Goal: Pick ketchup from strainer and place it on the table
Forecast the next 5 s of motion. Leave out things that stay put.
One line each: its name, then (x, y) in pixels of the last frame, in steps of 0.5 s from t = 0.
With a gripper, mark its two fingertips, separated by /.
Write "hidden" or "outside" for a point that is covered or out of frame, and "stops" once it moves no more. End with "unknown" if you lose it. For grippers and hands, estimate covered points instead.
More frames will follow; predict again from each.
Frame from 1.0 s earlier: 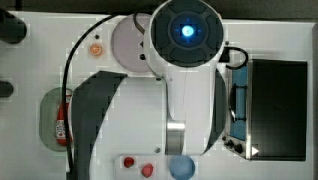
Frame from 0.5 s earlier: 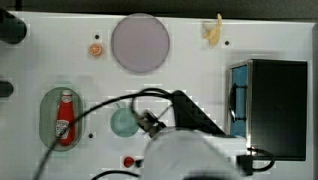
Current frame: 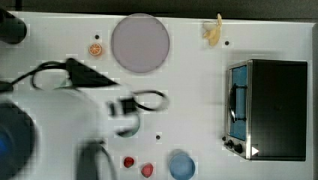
red ketchup bottle: hidden (65, 120) (65, 120) (65, 120) (65, 121) (64, 121) (62, 120) (58, 110) (110, 89) (149, 93) (183, 102)
gripper: (121, 117)/(89, 98) (74, 124)/(46, 119) (48, 127)/(20, 126) (70, 123)/(47, 121) (76, 129)/(55, 126) (70, 129)/(54, 126) (68, 130)/(51, 126) (60, 122)/(41, 118) (113, 96)/(95, 90) (189, 99)/(174, 90) (189, 110)/(176, 102)

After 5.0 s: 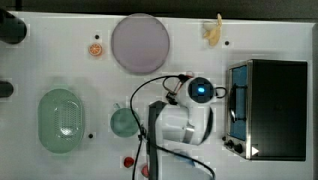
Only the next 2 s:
red ketchup bottle: (186, 103) hidden hidden hidden (175, 103)
gripper: (187, 110)/(174, 103) (173, 113)/(157, 107) (180, 109)/(160, 100) (187, 91)/(161, 76) (194, 83)/(165, 61)

